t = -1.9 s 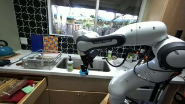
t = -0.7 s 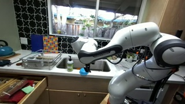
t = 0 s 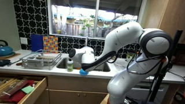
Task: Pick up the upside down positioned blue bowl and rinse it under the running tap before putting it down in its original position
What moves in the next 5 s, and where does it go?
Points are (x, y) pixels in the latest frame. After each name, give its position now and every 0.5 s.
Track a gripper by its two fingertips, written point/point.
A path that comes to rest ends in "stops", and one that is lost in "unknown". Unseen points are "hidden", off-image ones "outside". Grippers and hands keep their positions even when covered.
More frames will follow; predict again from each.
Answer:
blue bowl: (84, 72) (84, 72) hidden hidden hidden hidden hidden hidden hidden hidden (89, 62)
gripper: (90, 62)/(89, 69) (90, 63)/(89, 71) (85, 68)/(83, 75) (84, 69)/(82, 77) (84, 70)/(82, 75) (83, 70)/(82, 74) (84, 68)/(83, 72) (85, 64)/(84, 69) (87, 62)/(86, 66) (89, 59)/(88, 63) (89, 59)/(88, 63)

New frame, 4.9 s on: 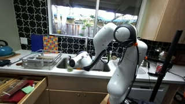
gripper: (89, 59)/(88, 63) (88, 58)/(87, 62) (87, 59)/(86, 62) (84, 58)/(84, 61) (84, 58)/(83, 61) (84, 58)/(84, 61) (85, 58)/(84, 61) (85, 57)/(84, 60) (84, 58)/(84, 61) (84, 58)/(84, 61) (83, 60)/(83, 63)

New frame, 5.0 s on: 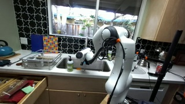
blue bowl: (86, 61) (88, 62) (88, 63) (87, 65) (86, 66) (85, 68) (85, 67) (84, 67) (84, 67) (84, 70) (83, 70)
gripper: (83, 60)/(83, 63) (87, 61)/(86, 65) (88, 61)/(87, 65) (87, 63)/(85, 66) (85, 64)/(83, 67) (86, 65)/(84, 68) (85, 64)/(84, 67) (85, 64)/(84, 67) (83, 63)/(82, 67) (83, 66)/(82, 70) (83, 68)/(81, 72)

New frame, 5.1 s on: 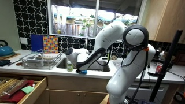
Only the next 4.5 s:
gripper: (83, 68)/(81, 72) (82, 68)/(80, 72) (81, 68)/(80, 72) (80, 70)/(78, 75) (79, 69)/(76, 75) (79, 66)/(75, 72) (82, 61)/(76, 65) (84, 57)/(76, 59) (84, 56)/(77, 57) (84, 56)/(76, 57)

